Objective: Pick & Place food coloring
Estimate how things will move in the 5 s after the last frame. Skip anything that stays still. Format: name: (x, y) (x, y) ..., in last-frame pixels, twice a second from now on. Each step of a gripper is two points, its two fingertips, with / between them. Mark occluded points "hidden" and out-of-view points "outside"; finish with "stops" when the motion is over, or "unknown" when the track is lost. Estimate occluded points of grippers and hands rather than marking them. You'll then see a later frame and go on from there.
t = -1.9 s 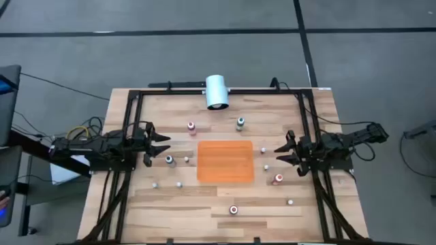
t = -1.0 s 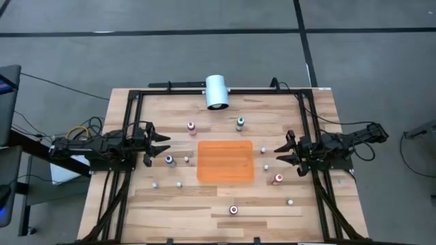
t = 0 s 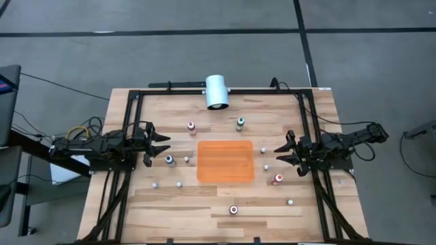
robot's right gripper: (276, 158)/(274, 152) (276, 158)/(274, 152) (276, 158)/(274, 152) (275, 155)/(274, 150) (279, 151)/(277, 145) (285, 133)/(284, 127) (276, 129)/(277, 123) (256, 118)/(258, 113) (243, 115)/(246, 110) (242, 114)/(245, 109) (239, 122)/(245, 113)

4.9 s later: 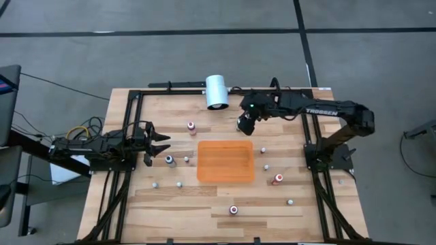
robot's right gripper: (240, 120)/(246, 111) (240, 123)/(246, 114) (239, 124)/(245, 115) (238, 126)/(244, 117) (236, 126)/(242, 118) (236, 131)/(242, 122) (236, 131)/(241, 122) (237, 130)/(242, 123) (238, 129)/(241, 125) (237, 126)/(240, 121) (235, 118)/(237, 113)

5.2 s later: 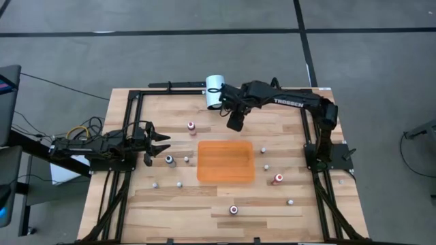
robot's right gripper: (235, 117)/(237, 111) (235, 120)/(237, 113) (235, 133)/(236, 126) (238, 151)/(236, 144) (239, 161)/(236, 155) (233, 162)/(232, 155) (237, 165)/(238, 158) (237, 164)/(239, 157) (239, 156)/(243, 150) (244, 154)/(247, 148) (242, 151)/(246, 145)

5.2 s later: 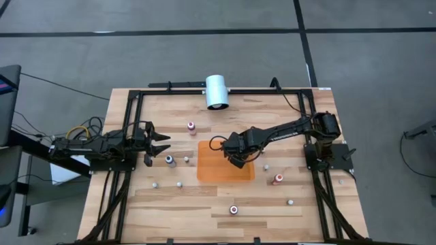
robot's right gripper: (242, 150)/(246, 144) (242, 151)/(246, 144) (242, 152)/(246, 145) (240, 154)/(244, 147) (245, 149)/(249, 142) (250, 146)/(254, 140) (270, 154)/(274, 149) (276, 171)/(280, 166) (281, 180)/(285, 174) (287, 183)/(291, 179) (283, 182)/(287, 178)

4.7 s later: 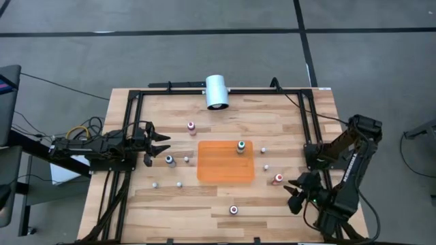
robot's right gripper: (285, 186)/(288, 182) (283, 181)/(288, 177) (281, 185)/(285, 181) (279, 186)/(283, 182) (279, 186)/(284, 181) (277, 184)/(285, 177) (276, 181)/(283, 175) (274, 180)/(281, 173) stops

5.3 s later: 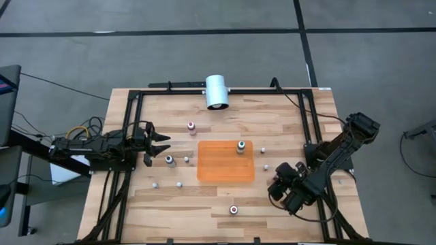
red food coloring bottle: (277, 178) (277, 178) (268, 174) (245, 157) (239, 149) hidden hidden hidden hidden hidden hidden
robot's right gripper: (275, 179)/(280, 175) (276, 178)/(281, 174) (262, 175)/(267, 170) (241, 158)/(245, 152) (236, 150)/(240, 145) (227, 150)/(231, 145) stops

